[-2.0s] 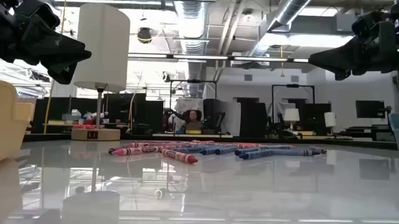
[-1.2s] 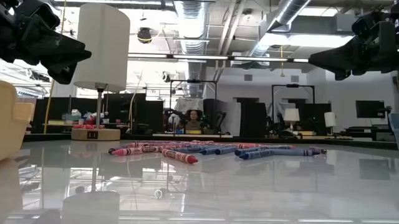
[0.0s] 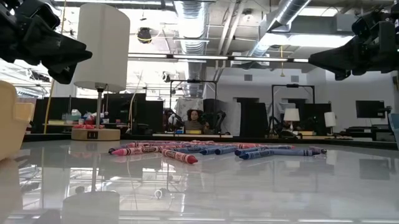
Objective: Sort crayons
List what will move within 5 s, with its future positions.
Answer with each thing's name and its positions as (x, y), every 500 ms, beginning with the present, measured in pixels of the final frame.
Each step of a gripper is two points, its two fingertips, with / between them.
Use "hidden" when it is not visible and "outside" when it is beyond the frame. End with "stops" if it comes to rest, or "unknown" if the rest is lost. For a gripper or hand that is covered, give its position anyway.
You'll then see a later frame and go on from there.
purple crayon: (310, 150) (310, 150) (310, 150) (310, 150) (310, 150) (310, 150) (310, 150) (310, 150) (312, 150) (315, 150) (319, 150)
robot's left gripper: (93, 59)/(89, 54) (94, 60)/(90, 55) (96, 61)/(93, 56) (97, 59)/(95, 53) (101, 59)/(100, 54) (101, 57)/(101, 51) (101, 58)/(101, 51) (100, 62)/(100, 55) (100, 66)/(99, 58) stops
robot's right gripper: (305, 68)/(303, 70) (307, 31)/(305, 37) (309, 24)/(306, 30) (309, 21)/(307, 28) (299, 20)/(298, 26) (309, 79)/(313, 80) (315, 120)/(321, 120) (310, 135)/(322, 134) (301, 135)/(318, 133) (301, 135)/(319, 133) (312, 152)/(332, 152)

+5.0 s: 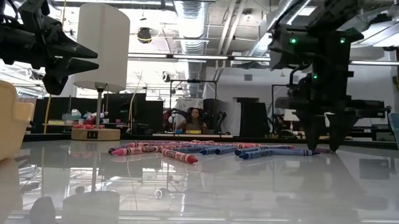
purple crayon: (319, 150) (329, 150) (331, 137) (334, 103) hidden hidden hidden hidden hidden hidden hidden
robot's right gripper: (312, 152)/(332, 152) (322, 154)/(333, 153) (328, 153)/(328, 153) (322, 112)/(322, 112) outside outside outside outside outside outside outside

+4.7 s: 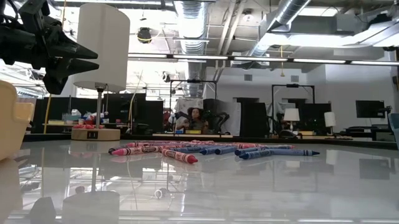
robot's right gripper: outside outside outside outside outside outside (329, 69)/(324, 72) (311, 130)/(301, 126) (296, 150)/(288, 145) (298, 158)/(292, 154) (299, 157)/(299, 156)

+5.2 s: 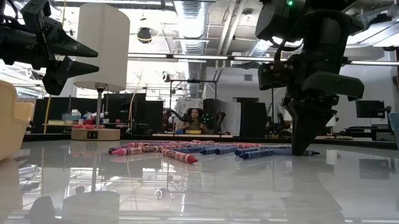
blue crayon: (292, 152) (283, 142) (347, 106) (397, 86) (396, 116) hidden hidden hidden hidden hidden hidden
robot's right gripper: (299, 157)/(299, 156) (296, 141)/(296, 141) (362, 79)/(362, 79) outside outside outside outside outside outside outside outside

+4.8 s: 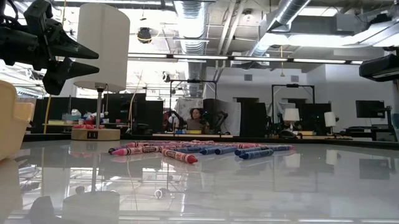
blue crayon: (257, 154) (257, 154) (257, 154) (257, 154) (257, 154) (257, 154) (257, 154) (257, 154) (261, 154) (282, 123) (308, 84)
robot's right gripper: outside outside outside outside (322, 59)/(314, 63) (250, 81)/(247, 83) (272, 155)/(260, 152) (272, 165)/(255, 160) (269, 170)/(263, 168) (264, 160)/(264, 159) (283, 89)/(283, 89)

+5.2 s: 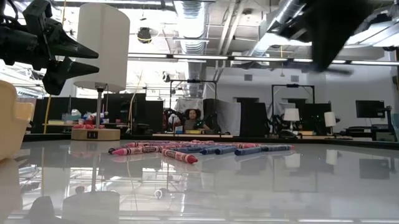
robot's right gripper: (326, 69)/(326, 69) outside outside outside outside outside outside outside outside (286, 81)/(282, 81) (260, 136)/(256, 134)

